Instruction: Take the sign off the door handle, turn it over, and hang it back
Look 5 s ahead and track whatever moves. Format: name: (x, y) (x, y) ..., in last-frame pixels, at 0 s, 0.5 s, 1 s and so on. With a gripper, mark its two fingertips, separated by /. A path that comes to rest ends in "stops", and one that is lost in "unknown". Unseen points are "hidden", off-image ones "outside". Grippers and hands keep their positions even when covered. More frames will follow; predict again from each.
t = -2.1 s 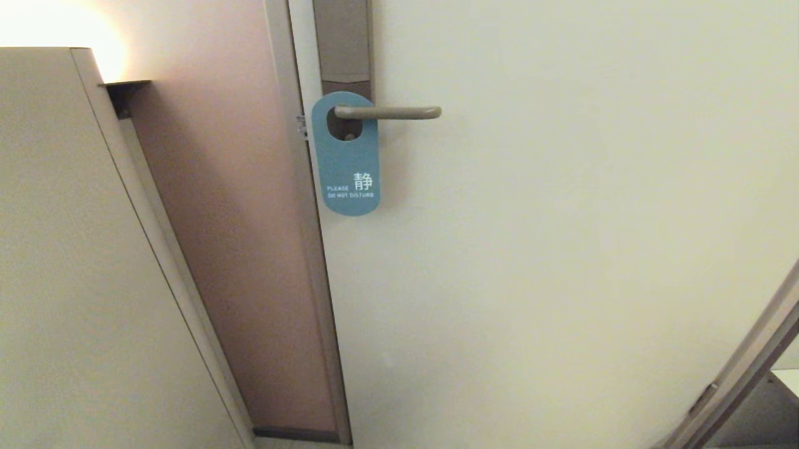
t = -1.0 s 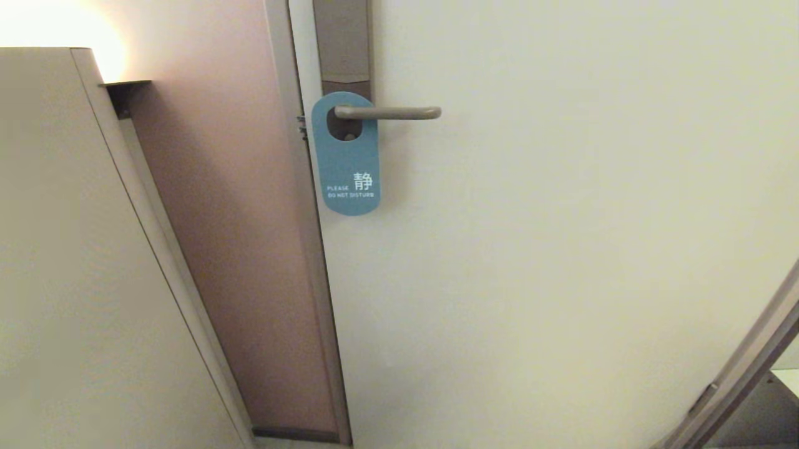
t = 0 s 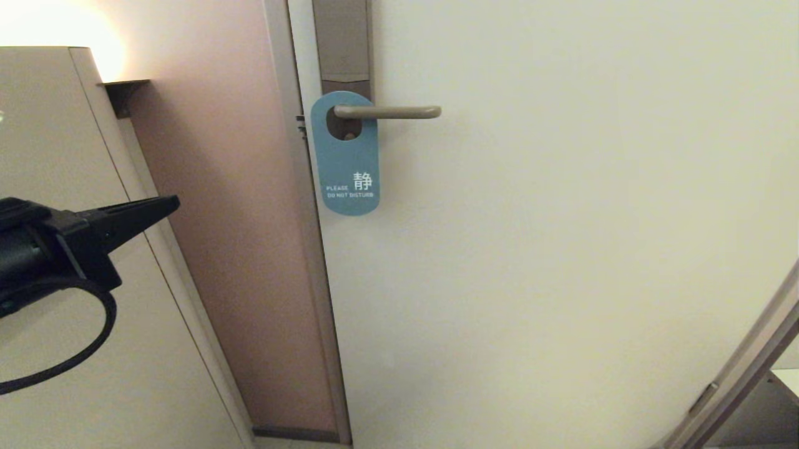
robot's left gripper: (172, 206)/(174, 206) (223, 205)/(224, 205) (241, 198)/(264, 202) (252, 192)/(291, 200) (282, 192)/(320, 205) (298, 188)/(335, 202) (306, 181)/(344, 195) (307, 175)/(345, 189) (312, 175)/(350, 189) (318, 174)/(356, 189) (324, 175)/(361, 189)

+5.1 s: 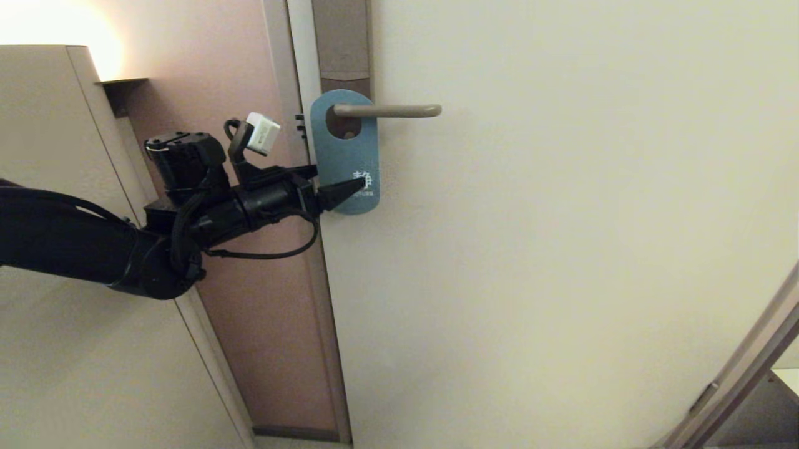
blue door hanger sign: (346, 153) (347, 152) (351, 152) (360, 153) (368, 155) (372, 156) stops
robot's left gripper: (324, 170)/(362, 185) (329, 170)/(366, 185) (340, 167)/(377, 179) (346, 180)/(384, 193) (342, 177)/(381, 193) (338, 185)/(383, 205) (330, 181)/(382, 200) (323, 182)/(380, 201) (327, 168)/(385, 185) (335, 165)/(396, 181) (338, 168)/(398, 184)

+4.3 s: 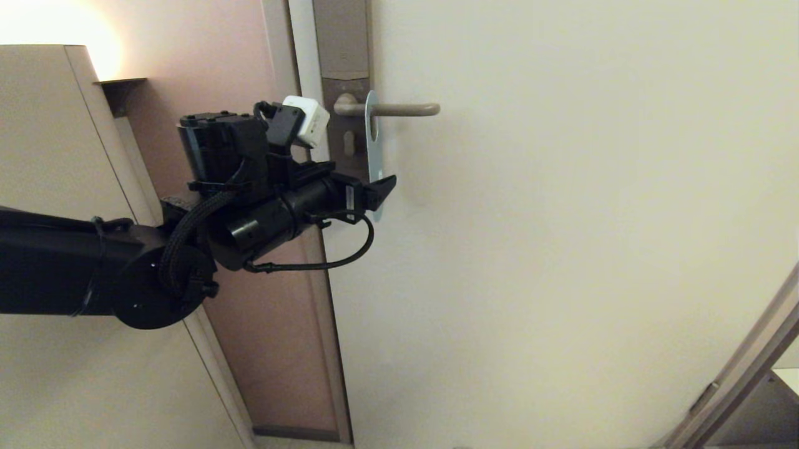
blue door hanger sign: (375, 155) (375, 154) (375, 154) (376, 153) (372, 151) (370, 148) (378, 146) (386, 143) (398, 141) (411, 139) (425, 137)
robot's left gripper: (333, 167)/(394, 182) (337, 167)/(397, 183) (338, 166)/(398, 181) (340, 166)/(399, 181) (363, 169)/(376, 173) (371, 168)/(373, 169) (376, 164)/(377, 164) (387, 162)/(388, 162) (396, 162)/(398, 162) (410, 159)/(412, 159) (419, 154)/(421, 155)

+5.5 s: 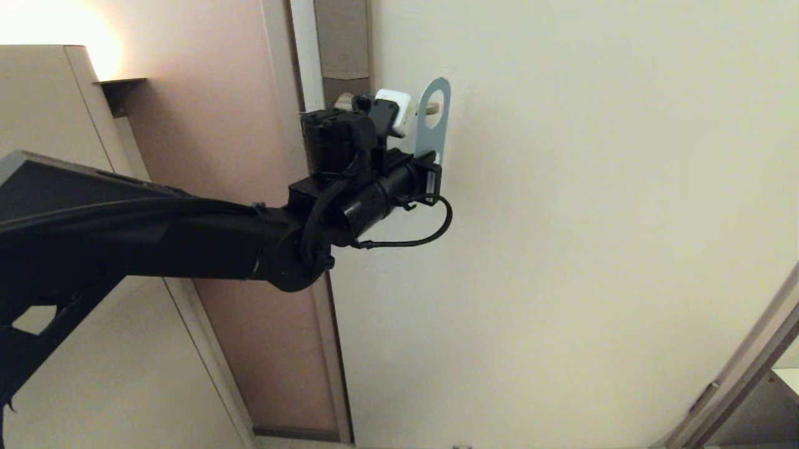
blue door hanger sign: (429, 137) (453, 141) (481, 169) (506, 176) (533, 157) (557, 171) (556, 195) (554, 214) (548, 220) (544, 211) (564, 197)
robot's left gripper: (431, 157)/(433, 157) (452, 162)/(454, 163) (474, 203)/(476, 204) (506, 211)/(509, 212) (533, 205)/(536, 207) (558, 229)/(560, 231) (556, 247)/(558, 249) (550, 258)/(553, 260) (546, 264)/(548, 266) (538, 249)/(540, 251) (555, 228)/(557, 230)

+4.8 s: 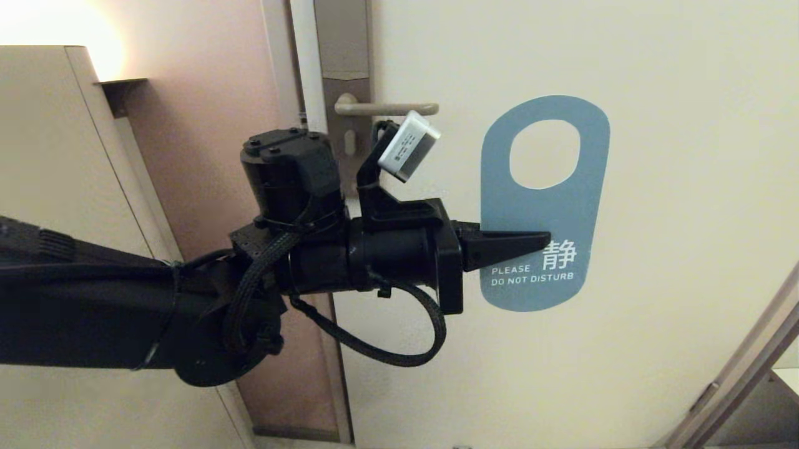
blue door hanger sign: (543, 203) (594, 190) (611, 203) (639, 209) (654, 204) (660, 209) (658, 214) (657, 216) (664, 214) (682, 213) (701, 212)
robot's left gripper: (541, 243)/(543, 245) (591, 230)/(592, 232) (607, 238)/(609, 240) (633, 246)/(635, 247) (651, 241)/(653, 242) (654, 246)/(656, 248) (652, 251)/(654, 252) (650, 253)/(652, 255) (656, 248)/(658, 249) (666, 259)/(668, 260) (698, 250)/(700, 251)
robot's right gripper: outside (783, 357)/(784, 355) (720, 307)/(721, 306) (709, 310)/(709, 309) (713, 311)/(712, 310) (723, 308)/(722, 305) (726, 340)/(707, 302) (718, 357)/(695, 307) (704, 336)/(684, 287) (707, 330)/(685, 278) (721, 355)/(689, 289)

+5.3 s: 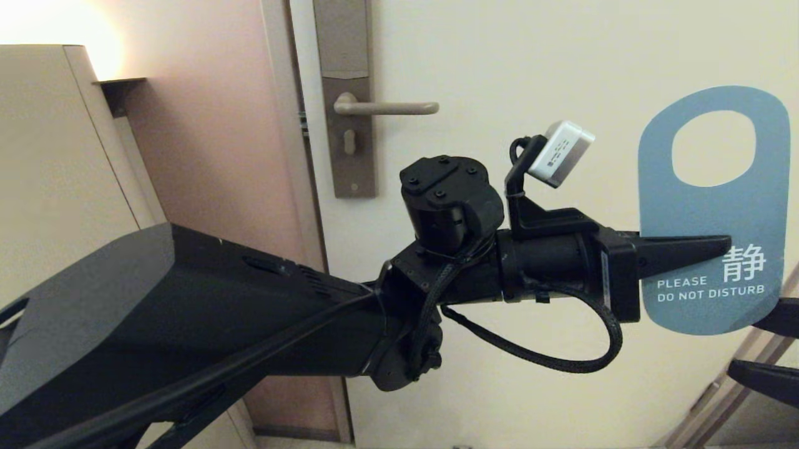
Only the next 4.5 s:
blue door hanger sign: (713, 211) (732, 213) (730, 223) (732, 237) (725, 239) (724, 245) (722, 247) (717, 245) (713, 243) (698, 228)
robot's left gripper: (713, 248)/(716, 249) (734, 249)/(738, 250) (735, 261)/(739, 262) (732, 276)/(735, 277) (726, 278)/(729, 279) (724, 282)/(727, 284) (722, 284)/(724, 285) (719, 283)/(722, 284) (711, 279)/(713, 280) (708, 277)/(710, 278)
robot's right gripper: (730, 359)/(693, 293) (734, 351)/(698, 292) (713, 349)/(688, 298) (705, 328)/(685, 284) (705, 329)/(685, 283) (708, 336)/(682, 284) (706, 339)/(680, 286) (704, 339)/(678, 286) (688, 332)/(672, 291) (679, 308)/(679, 307)

